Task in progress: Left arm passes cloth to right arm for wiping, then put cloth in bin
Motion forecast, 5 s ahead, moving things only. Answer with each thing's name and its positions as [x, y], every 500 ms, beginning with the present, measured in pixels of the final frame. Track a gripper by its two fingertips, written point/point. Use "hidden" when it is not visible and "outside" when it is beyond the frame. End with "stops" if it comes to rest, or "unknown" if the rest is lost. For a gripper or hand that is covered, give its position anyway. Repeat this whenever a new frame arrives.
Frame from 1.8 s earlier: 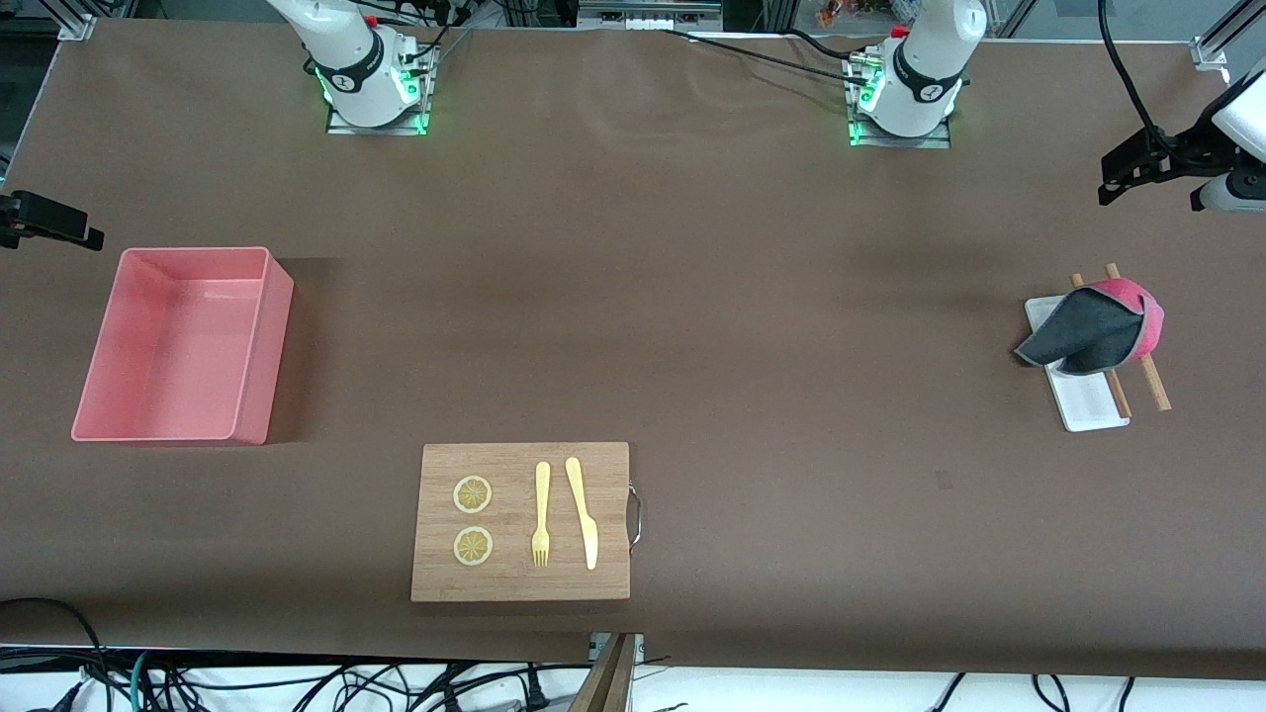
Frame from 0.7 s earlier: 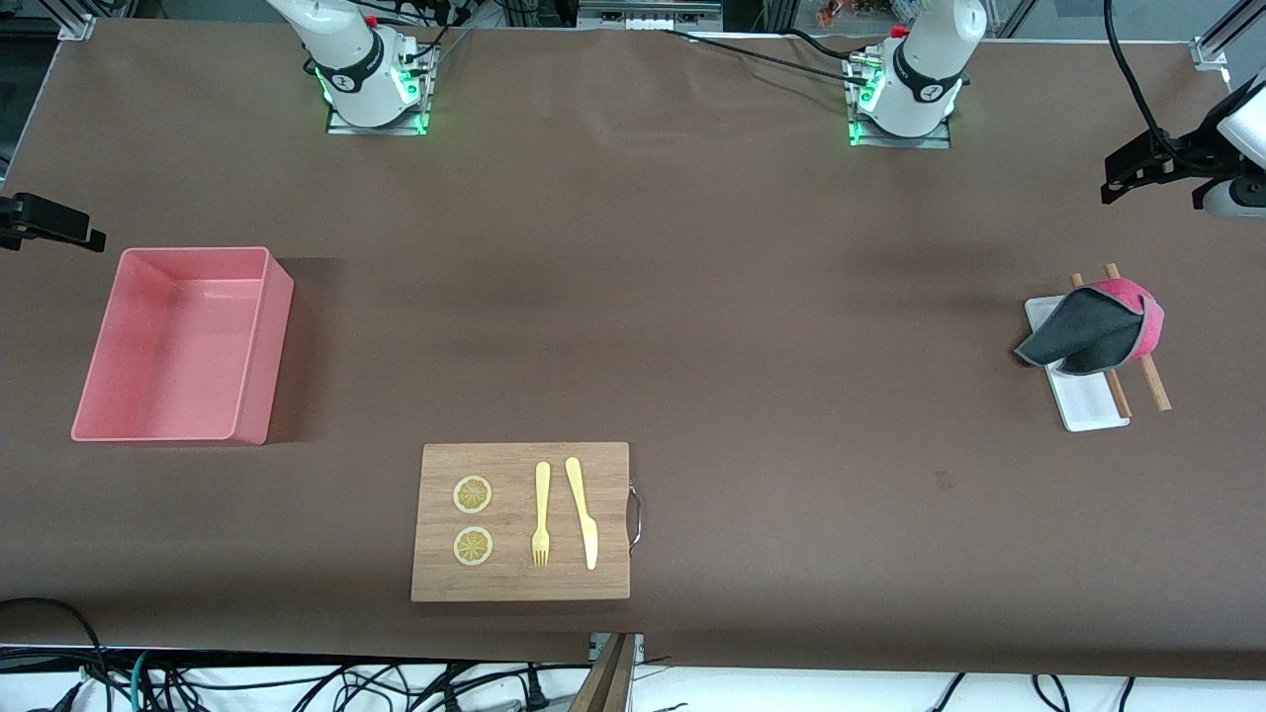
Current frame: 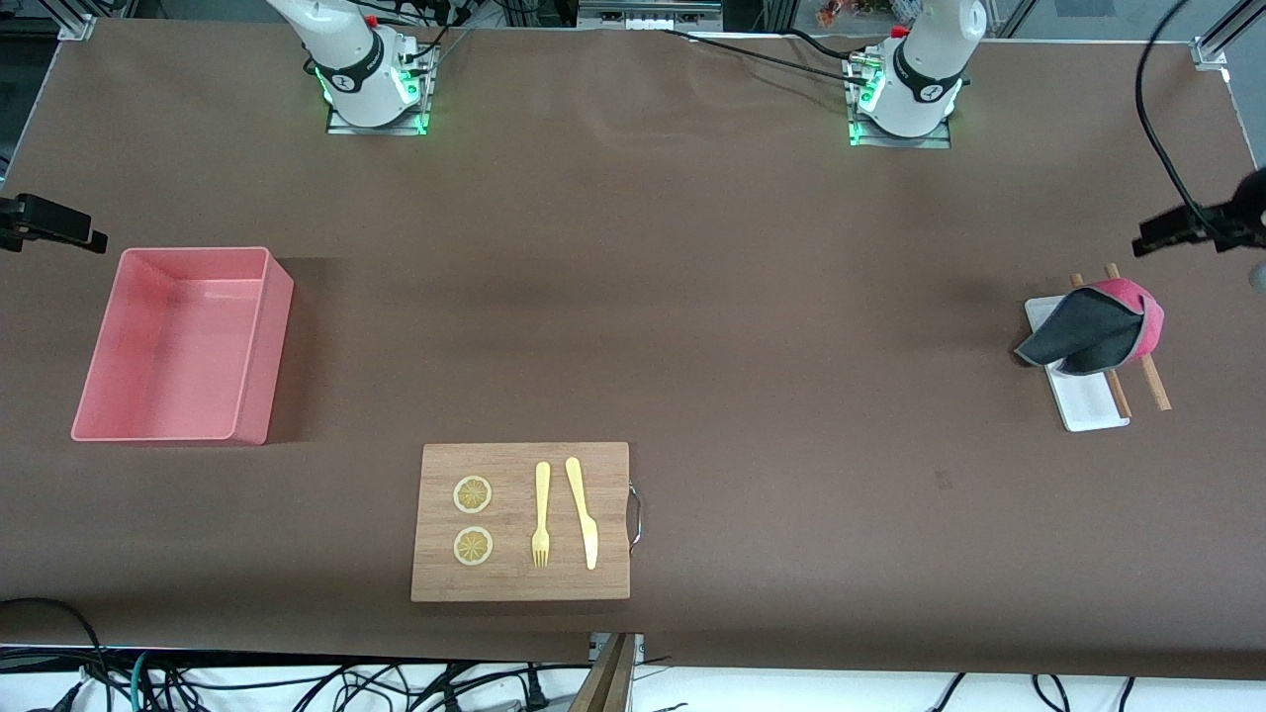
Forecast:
pink and grey cloth: [1096, 326] [1096, 326] [1096, 326] [1096, 326] [1096, 326] [1095, 325] [1094, 323] [1103, 317] [1144, 283] [989, 279] [738, 264]
robot's left gripper: [1141, 251]/[1216, 246] [1144, 310]/[1207, 302] [1125, 308]/[1181, 296] [1107, 316]/[1160, 304] [1113, 315]/[1150, 306] [1122, 312]/[1138, 308] [1128, 305]/[1129, 305] [1142, 298]/[1143, 298] [1195, 259]/[1196, 259] [1044, 259]/[1045, 259] [743, 237]/[744, 237]
robot's right gripper: [23, 243]/[101, 245] [23, 243]/[101, 245] [23, 243]/[101, 245] [23, 244]/[101, 245] [28, 246]/[106, 247] [28, 246]/[106, 247] [38, 250]/[115, 250] [56, 257]/[132, 256] [71, 267]/[145, 265] [143, 289]/[213, 292] [241, 323]/[299, 339]

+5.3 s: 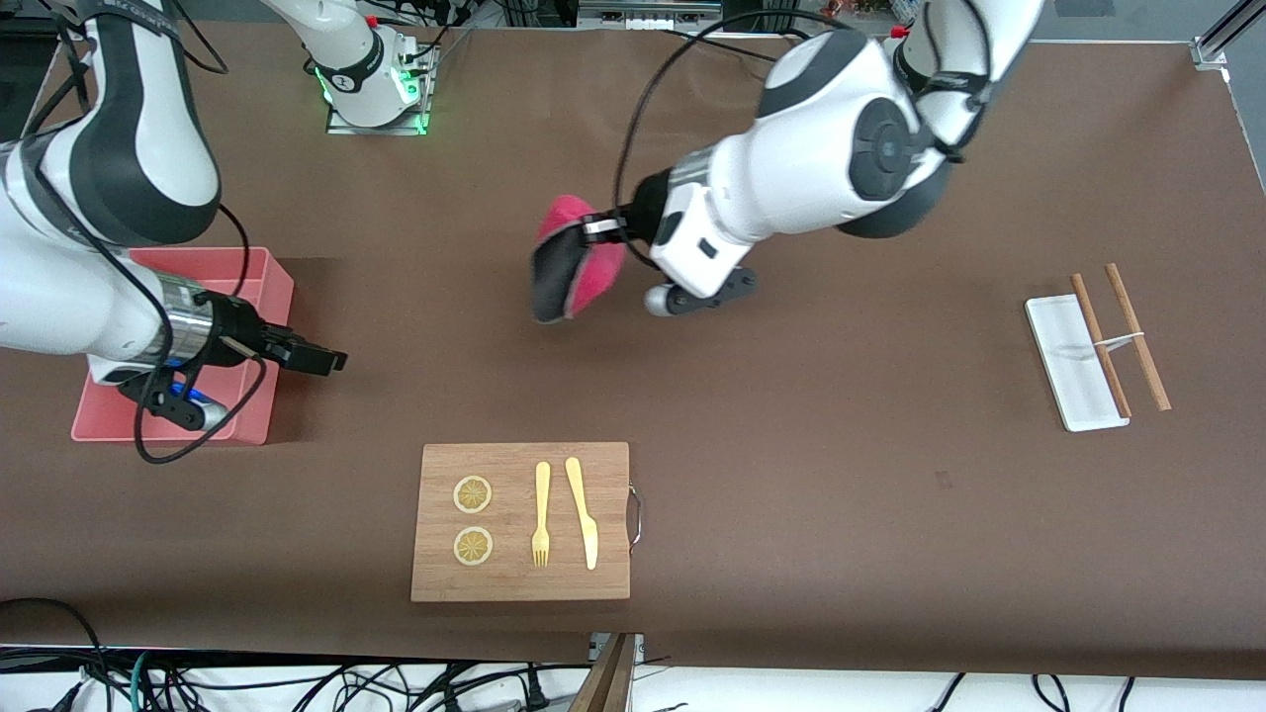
pink and grey cloth: [574, 259] [539, 255] [504, 251] [469, 247] [470, 250] [472, 253] [474, 255] [479, 258] [489, 269] [501, 285] [516, 302]
robot's left gripper: [584, 235]/[585, 235] [483, 220]/[484, 220] [472, 222]/[473, 222] [471, 221]/[472, 221] [471, 222]/[472, 222] [473, 227]/[474, 226] [473, 228]/[475, 227] [478, 234]/[479, 233] [479, 235]/[480, 235] [473, 244]/[495, 235] [486, 268]/[534, 243]
robot's right gripper: [289, 336]/[340, 361] [349, 345]/[393, 378] [378, 331]/[417, 371] [394, 283]/[436, 326] [409, 255]/[450, 302] [417, 229]/[453, 279] [430, 238]/[452, 295] [446, 236]/[460, 294] [494, 243]/[502, 281] [502, 261]/[502, 262] [502, 261]/[502, 262]

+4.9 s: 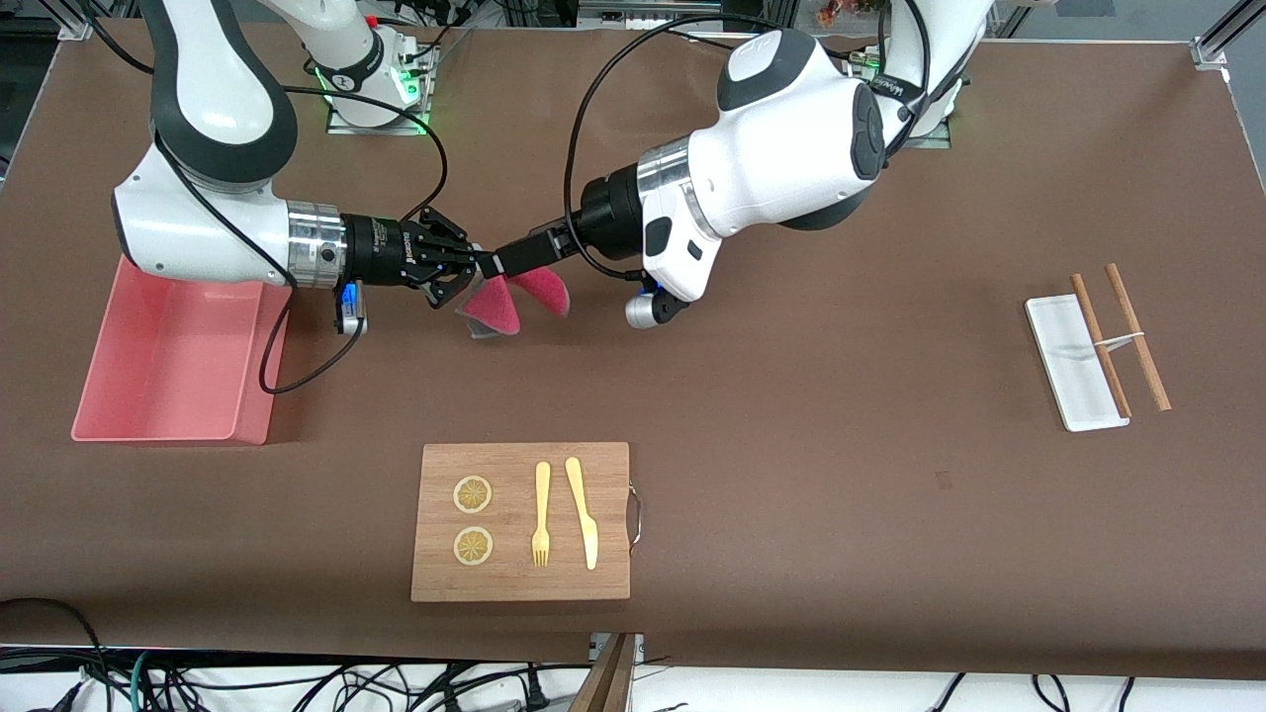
pink and grey cloth: [510, 299] [534, 312] [505, 303] [458, 324] [390, 348] [390, 358] [411, 367] [474, 374] [509, 370] [461, 359] [395, 361]
robot's left gripper: [482, 265]/[529, 242] [587, 282]/[637, 258] [884, 238]/[947, 225] [1002, 250]/[1072, 233] [1033, 269]/[1102, 251] [1033, 271]/[1102, 253] [1037, 270]/[1108, 254] [1049, 269]/[1121, 256] [1052, 270]/[1123, 257] [1059, 285]/[1131, 271] [1057, 287]/[1129, 274]
robot's right gripper: [502, 261]/[502, 262] [503, 264]/[503, 265] [490, 276]/[490, 276] [396, 326]/[397, 327] [293, 354]/[293, 355] [327, 373]/[328, 373] [425, 369]/[426, 369] [526, 353]/[526, 354] [513, 358]/[514, 359] [405, 358]/[405, 358] [328, 366]/[329, 366]

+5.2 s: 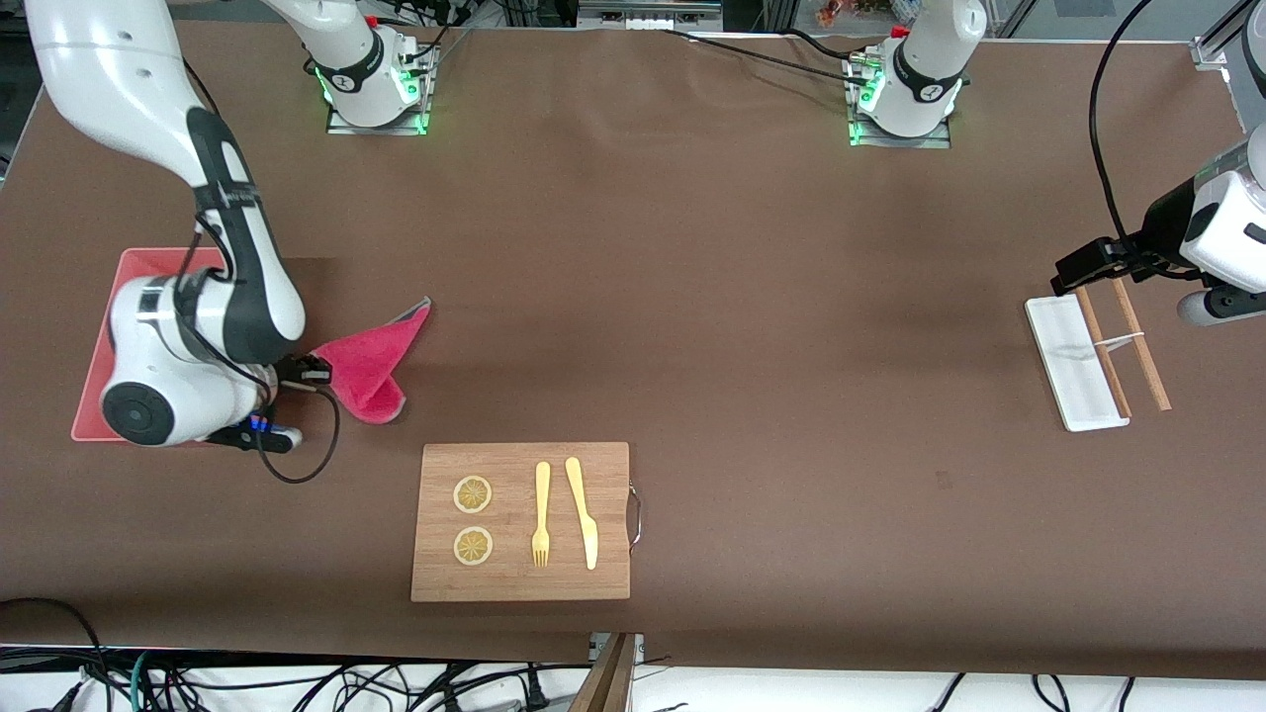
pink and grey cloth: [372, 362] [307, 334] [248, 310] [182, 287] [139, 293] [167, 329] [204, 348] [207, 349] stops
robot's right gripper: [312, 356]/[313, 357] [257, 306]/[258, 306] [181, 273]/[182, 273] [85, 227]/[86, 227] [52, 259]/[53, 259] [109, 310]/[110, 310] [164, 334]/[165, 334] [183, 359]/[192, 358] [165, 370]/[212, 365] [122, 352]/[183, 344] [86, 268]/[150, 253]

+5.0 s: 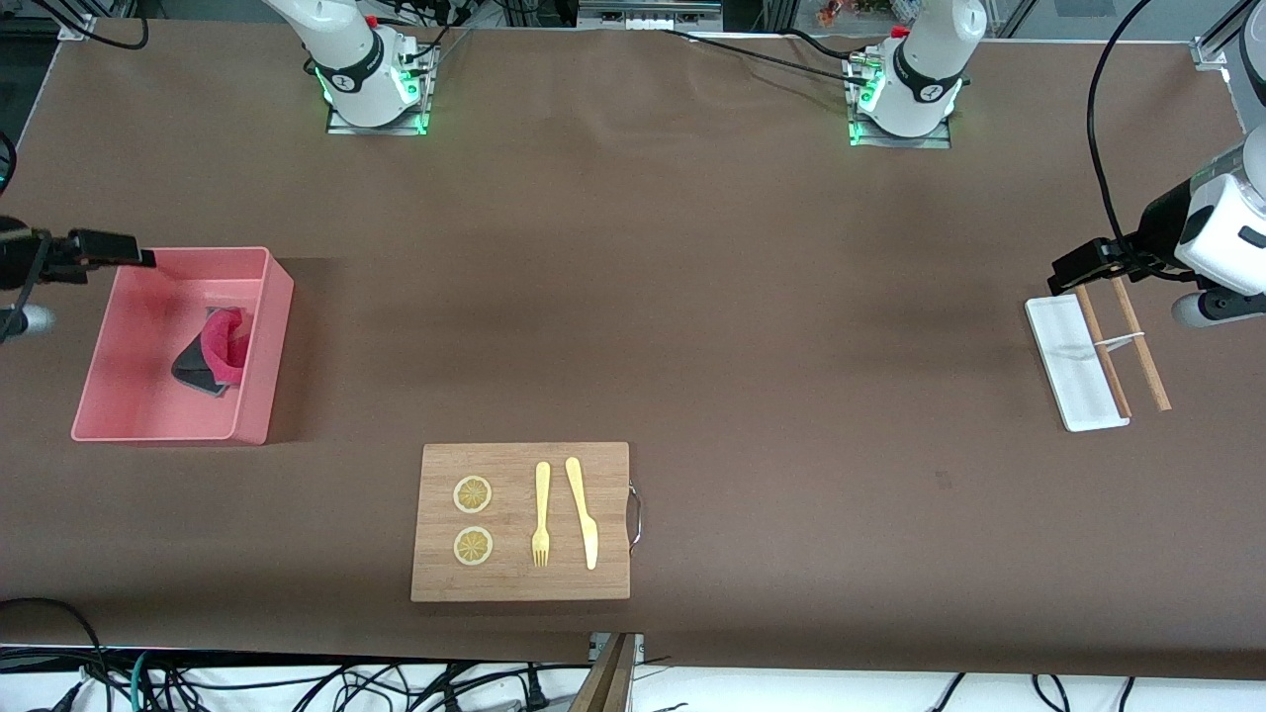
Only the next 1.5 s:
robot's right gripper: [86, 275]/[150, 260] [89, 233]/[164, 221] [65, 238]/[146, 230] [80, 237]/[162, 234]

